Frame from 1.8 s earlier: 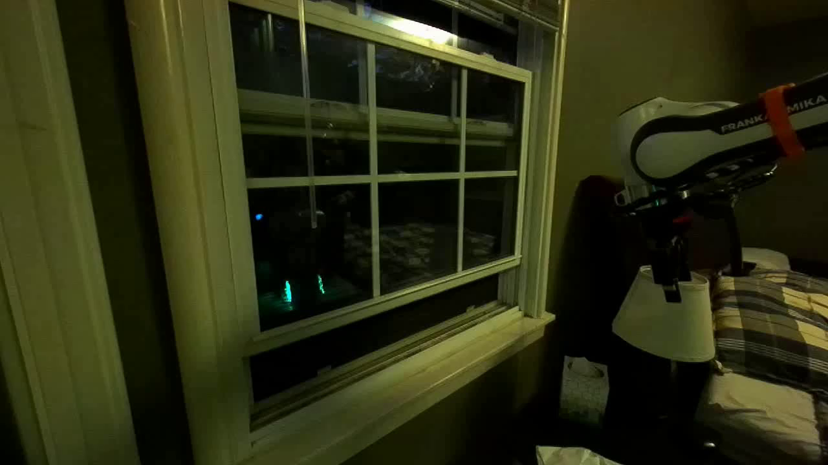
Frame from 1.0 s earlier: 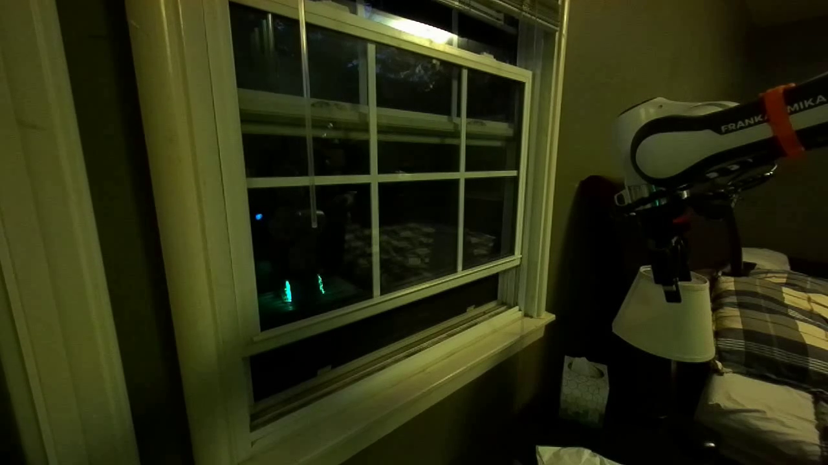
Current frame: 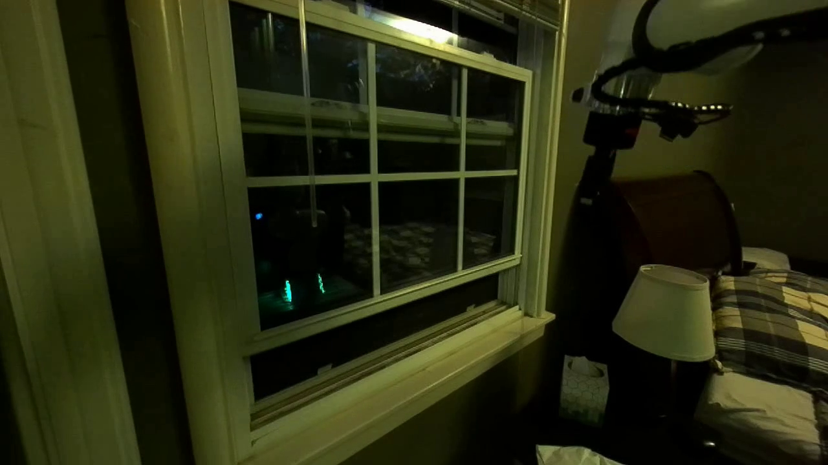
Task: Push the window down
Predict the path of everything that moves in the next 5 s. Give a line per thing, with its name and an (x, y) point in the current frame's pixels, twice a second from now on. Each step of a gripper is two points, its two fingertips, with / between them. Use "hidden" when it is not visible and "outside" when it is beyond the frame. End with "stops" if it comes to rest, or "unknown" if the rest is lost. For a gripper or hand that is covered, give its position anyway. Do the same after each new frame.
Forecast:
white-framed sliding window sash: (373, 173) (373, 173) (373, 173) (373, 173) (373, 173) (373, 173) (373, 173) (373, 173) (373, 175) (373, 184) (373, 210)
gripper: (594, 206)/(585, 219) (554, 111)/(545, 124) (524, 95)/(512, 103) (518, 88)/(503, 94) (484, 55)/(459, 53) (470, 20)/(441, 9) (454, 18)/(426, 4) (437, 26)/(408, 15) (431, 37)/(404, 29) (431, 50)/(405, 42) (433, 80)/(408, 77)

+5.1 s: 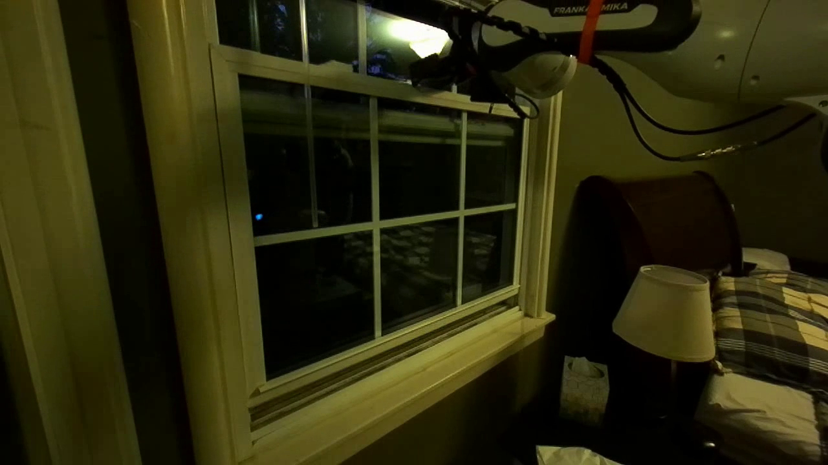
white-framed sliding window sash: (373, 220) (373, 243) stops
gripper: (434, 90)/(409, 88) (441, 113)/(418, 115) (450, 117)/(427, 122) (459, 149)/(437, 155) (463, 152)/(441, 159) (477, 120)/(454, 121) (463, 96)/(437, 91) (442, 99)/(417, 94) (438, 113)/(413, 109) stops

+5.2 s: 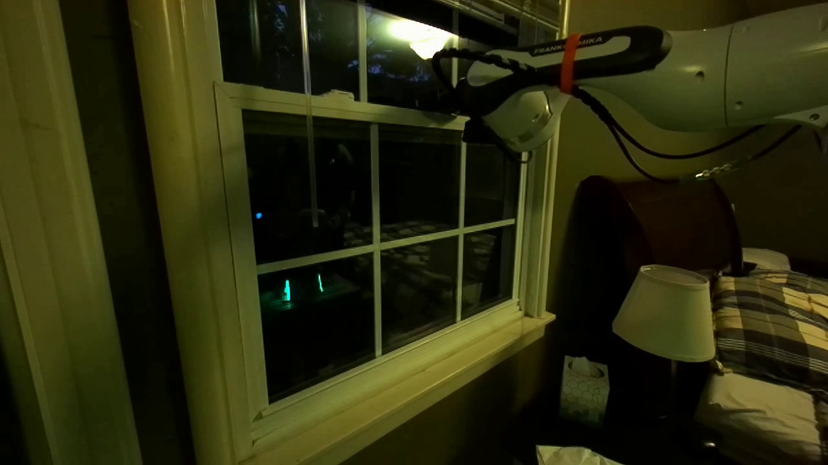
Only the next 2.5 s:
gripper: (440, 113)/(414, 110) (441, 113)/(415, 110) (441, 113)/(416, 109) (445, 103)/(421, 101) (476, 109)/(454, 112) (506, 136)/(489, 136)

